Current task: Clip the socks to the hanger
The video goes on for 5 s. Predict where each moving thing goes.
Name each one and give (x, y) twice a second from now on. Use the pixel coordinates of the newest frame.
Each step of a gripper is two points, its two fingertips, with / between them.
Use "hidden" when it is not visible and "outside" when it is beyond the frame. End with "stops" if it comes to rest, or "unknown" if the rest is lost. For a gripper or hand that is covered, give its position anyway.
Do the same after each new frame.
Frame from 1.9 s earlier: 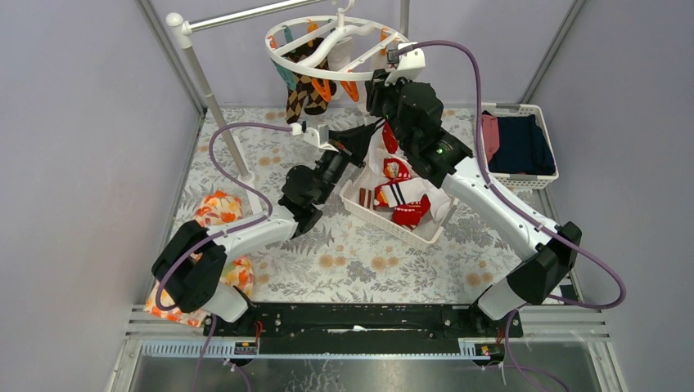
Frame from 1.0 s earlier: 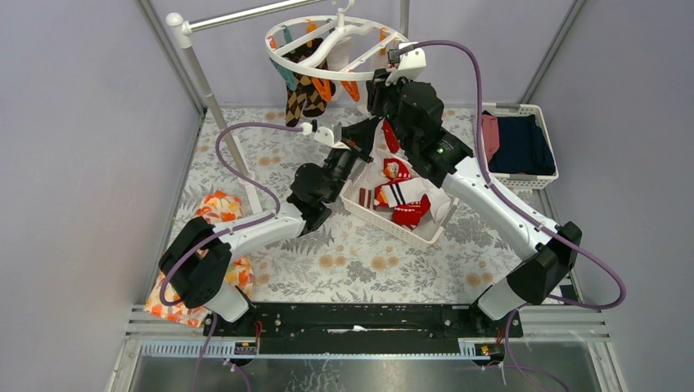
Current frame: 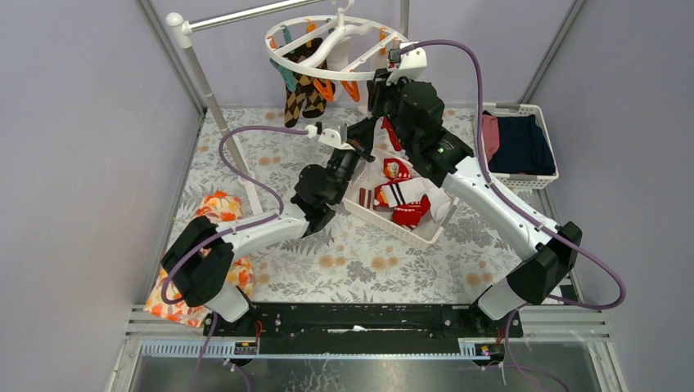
robot's left gripper: (372, 114)/(372, 114) (374, 113)/(374, 113) (377, 113)/(377, 113) (375, 107)/(375, 107) (375, 110)/(375, 110) (383, 128)/(383, 128) (379, 127)/(379, 127) (372, 122)/(372, 122) (373, 114)/(373, 114) stops

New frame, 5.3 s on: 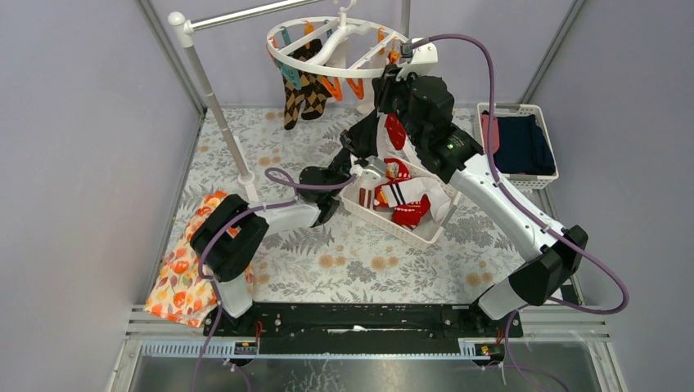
robot's left gripper: (376, 107)/(376, 107) (377, 106)/(377, 106) (374, 102)/(374, 102) (377, 103)/(377, 103) (376, 99)/(376, 99) (376, 99)/(376, 99) (356, 115)/(385, 131) (338, 144)/(365, 171) (331, 193)/(349, 218) (339, 207)/(357, 225) (343, 212)/(359, 224)
robot's right gripper: (375, 80)/(384, 79) (375, 80)/(384, 79) (376, 80)/(385, 79) (377, 80)/(386, 79) (377, 79)/(387, 78) (369, 83)/(394, 80) (375, 89)/(406, 81) (383, 123)/(412, 99) (410, 181)/(427, 150) (419, 214)/(433, 192) (417, 212)/(432, 191)

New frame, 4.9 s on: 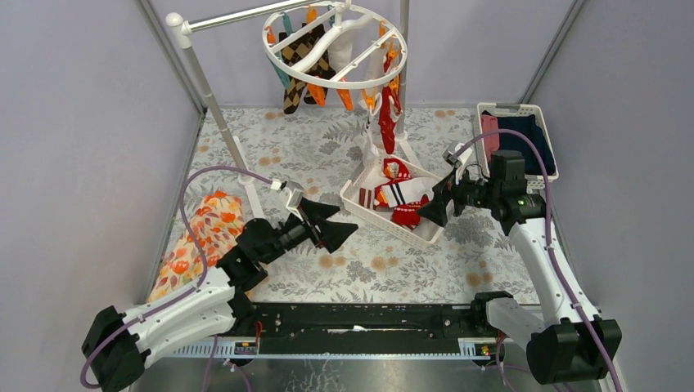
robot's left gripper: (341, 209)/(358, 224) (347, 210)/(359, 217) (345, 199)/(356, 202) (333, 198)/(338, 199) (332, 197)/(342, 200) (331, 198)/(341, 201) stops
robot's right gripper: (417, 211)/(432, 190) (416, 228)/(424, 200) (411, 220)/(407, 198) (406, 213)/(403, 191) (407, 209)/(407, 185) (399, 210)/(398, 187) (395, 209)/(394, 198) (394, 200)/(394, 200) (393, 202)/(394, 199) (389, 202)/(390, 196) (384, 201)/(386, 193)

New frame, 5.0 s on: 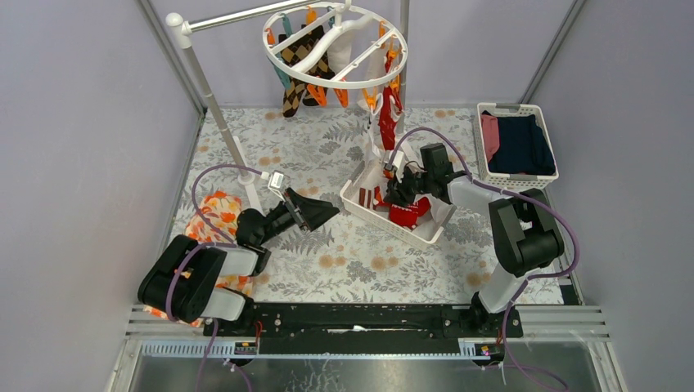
white sock with black stripes: (418, 196) (417, 196) (417, 195) (419, 195) (423, 200) (416, 213) (408, 226) (408, 233) (405, 229) (386, 227) (359, 225)
robot's left gripper: (331, 200)/(337, 204) (331, 200)/(337, 205) (331, 200)/(336, 204) (331, 200)/(336, 205) (340, 201)/(344, 221) (359, 188)/(368, 222) (388, 187)/(391, 210) (396, 196)/(395, 221) (397, 210)/(396, 211) (378, 210)/(378, 210) (350, 213)/(350, 213)
robot's right gripper: (384, 201)/(386, 193) (384, 204)/(389, 191) (385, 197)/(386, 194) (391, 186)/(391, 185) (400, 187)/(400, 187) (410, 197)/(410, 197) (410, 210)/(410, 209) (410, 210)/(409, 210) (409, 208)/(409, 207) (416, 216)/(413, 185) (427, 218)/(430, 186)

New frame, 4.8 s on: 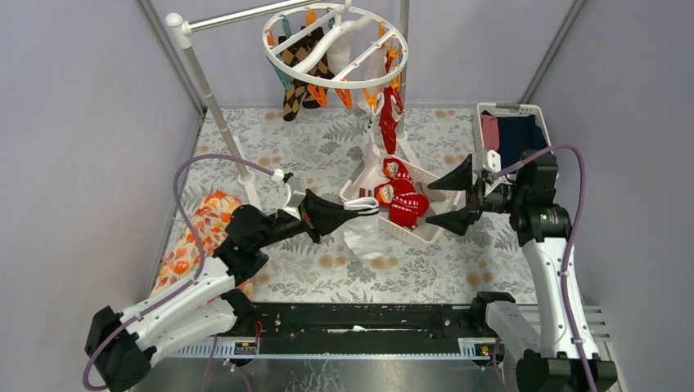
white sock with black stripes: (375, 129) (376, 128) (377, 128) (377, 128) (376, 128) (376, 128) (375, 129) (376, 129) (376, 129) (387, 126) (394, 121)
white sock with black stripes: (364, 226) (346, 221) (331, 216) (327, 212) (323, 209) (323, 209) (323, 210) (324, 211) (325, 212) stops
robot's left gripper: (359, 212)/(359, 212) (335, 207)/(335, 207) (330, 202)/(330, 202) (322, 198)/(322, 198) (321, 193)/(321, 193) (322, 194)/(322, 194) (322, 195)/(322, 195) (324, 197)/(324, 197) stops
robot's right gripper: (425, 219)/(428, 187) (429, 212)/(437, 176) (416, 183)/(423, 146) (378, 159)/(388, 121) (330, 151)/(349, 122) (337, 120)/(358, 110) (342, 100)/(363, 64) (327, 106)/(332, 79) (340, 86)/(342, 76) (374, 75)/(377, 66) (409, 73)/(415, 63)

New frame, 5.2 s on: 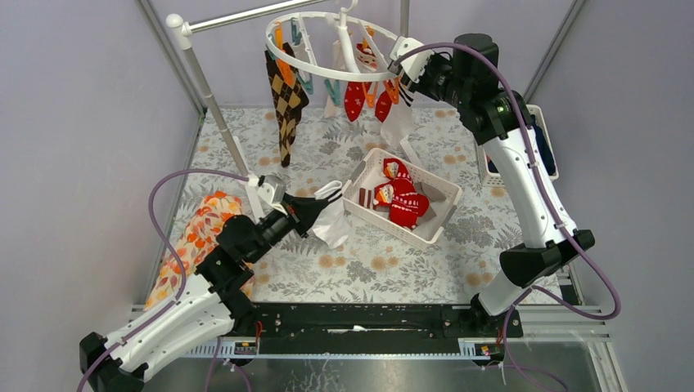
white sock with black stripes: (397, 119) (391, 122) (386, 126) (386, 128) (386, 128) (386, 127) (386, 127) (388, 127) (391, 124) stops
white sock with black stripes: (331, 215) (334, 216) (337, 216) (342, 212) (347, 206) (351, 200) (353, 196) (367, 206) (394, 224) (419, 230) (424, 229)
robot's left gripper: (329, 200)/(329, 200) (331, 200)/(331, 200) (334, 201)/(334, 201) (338, 198)/(338, 198) (344, 185)/(344, 185) (348, 183)/(348, 183) (345, 182)/(345, 182) (347, 188)/(347, 188) (382, 216)/(382, 216) (421, 219)/(421, 219) (424, 216)/(424, 216)
robot's right gripper: (416, 75)/(422, 64) (405, 92)/(414, 77) (390, 123)/(399, 108) (391, 119)/(403, 107) (387, 141)/(400, 127) (375, 125)/(390, 112) (384, 108)/(400, 101) (375, 117)/(390, 108) (366, 171)/(376, 160) (371, 158)/(381, 152) (366, 158)/(384, 147)

